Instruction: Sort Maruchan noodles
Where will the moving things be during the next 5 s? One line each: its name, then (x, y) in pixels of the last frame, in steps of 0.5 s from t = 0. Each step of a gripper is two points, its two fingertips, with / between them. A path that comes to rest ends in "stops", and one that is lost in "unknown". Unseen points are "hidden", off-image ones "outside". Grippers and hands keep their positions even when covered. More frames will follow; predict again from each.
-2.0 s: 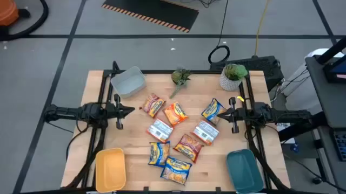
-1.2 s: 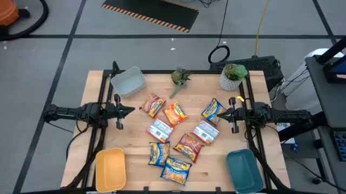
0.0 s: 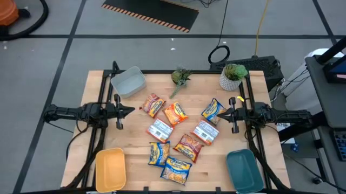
robot's right gripper: (217, 117)/(217, 117) (217, 117)/(217, 117) (217, 117)/(217, 117) (217, 117)/(217, 117) (217, 117)/(217, 117) (217, 117)/(217, 117) (217, 117)/(217, 117) (217, 116)/(217, 116) (219, 109)/(219, 109) (205, 108)/(205, 108) (203, 110)/(203, 110)

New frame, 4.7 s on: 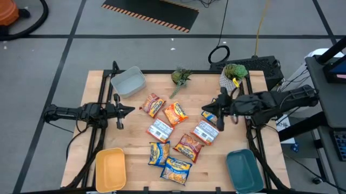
orange and white noodle packet: (205, 133) (205, 133) (205, 133) (205, 133) (205, 133) (205, 133) (202, 131) (199, 130) stops
robot's right gripper: (202, 109)/(202, 109) (204, 117)/(204, 117) (211, 128)/(213, 123) (218, 137)/(220, 129) (221, 136)/(223, 128) (220, 135)/(222, 127) (215, 133)/(216, 125) (212, 132)/(214, 125) (211, 132)/(213, 124) (210, 130)/(210, 123) (208, 132)/(208, 127)

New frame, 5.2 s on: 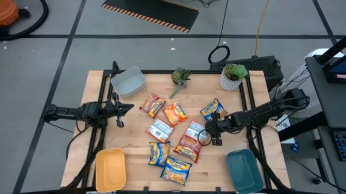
orange and white noodle packet: (197, 133) (194, 131) (191, 127) (191, 122) (189, 123) (176, 126) (168, 131) (168, 134) stops
robot's left gripper: (134, 105)/(134, 106) (134, 105)/(134, 106) (133, 103)/(134, 103) (134, 103)/(134, 104) (139, 113)/(138, 118) (141, 120)/(140, 126) (149, 131)/(148, 138) (161, 139)/(160, 148) (167, 135)/(165, 148) (167, 134)/(166, 144) (167, 136)/(167, 142)
robot's right gripper: (208, 132)/(208, 129) (206, 131)/(206, 131) (199, 121)/(199, 121) (193, 115)/(193, 115) (192, 115)/(192, 115) (177, 121)/(177, 121) (169, 127)/(169, 127) (171, 130)/(171, 130) (171, 132)/(171, 132) (171, 129)/(171, 129) (172, 127)/(172, 126)

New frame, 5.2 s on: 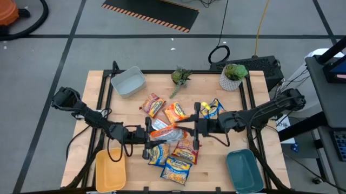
orange and white noodle packet: (168, 134) (168, 131) (169, 129) (170, 129) (171, 128) (171, 128) (178, 132) (194, 141) (231, 158) (241, 159) (241, 157)
robot's left gripper: (167, 135)/(167, 141) (167, 130)/(167, 136) (168, 128)/(169, 134) (168, 128)/(169, 134) (168, 128)/(169, 134) (168, 128)/(169, 134) (167, 128)/(168, 140) (162, 126)/(163, 139) stops
robot's right gripper: (175, 126)/(175, 122) (180, 129)/(181, 119) (176, 131)/(177, 120) (174, 134)/(174, 122) (173, 131)/(172, 122) (175, 129)/(175, 124) (177, 130)/(177, 125) (198, 142)/(198, 137) (232, 161)/(233, 157) (241, 160)/(240, 156) (244, 158)/(243, 153)

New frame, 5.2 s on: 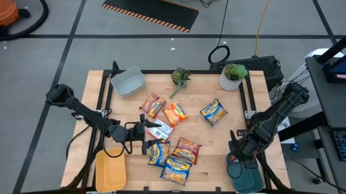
blue noodle packet: (214, 112) (214, 112) (214, 112) (214, 112) (214, 112) (214, 112) (214, 112) (214, 112) (214, 112) hidden (179, 108)
robot's left gripper: (162, 126)/(163, 139) (162, 126)/(163, 139) (162, 126)/(163, 139) (162, 123)/(164, 136) (162, 123)/(164, 136) (161, 122)/(164, 135) (161, 123)/(163, 135) (161, 121)/(164, 133) (161, 121)/(164, 133) (162, 119)/(164, 131) (162, 115)/(166, 125)
robot's right gripper: (243, 156)/(242, 152) (238, 155)/(237, 149) (237, 156)/(235, 149) (218, 148)/(218, 140) (202, 123)/(204, 117) (196, 117)/(198, 111) (195, 120)/(197, 112) (201, 115)/(202, 109) (201, 111)/(202, 109) (194, 108)/(194, 108) (182, 103)/(182, 103)

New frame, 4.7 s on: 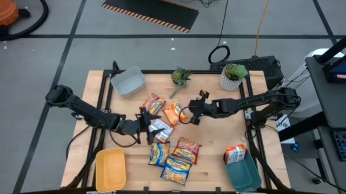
blue noodle packet: hidden (179, 108) (174, 113) (174, 119) (177, 129) (172, 130) (172, 128) (171, 125) stops
robot's left gripper: (162, 117)/(165, 128) (162, 114)/(167, 124) (164, 114)/(169, 124) (165, 114)/(168, 125) (168, 118)/(169, 130) (170, 124)/(169, 136) (169, 124)/(169, 129) (170, 119)/(172, 129) (174, 123)/(175, 131) (174, 124)/(175, 130) (166, 111)/(168, 117)
robot's right gripper: (190, 104)/(190, 104) (179, 103)/(179, 103) (175, 111)/(175, 111) (174, 117)/(174, 117) (173, 123)/(173, 123) (172, 123)/(172, 123) (172, 118)/(172, 118) (172, 117)/(172, 117) (172, 117)/(172, 117) (171, 118)/(172, 117) (190, 118)/(190, 111)

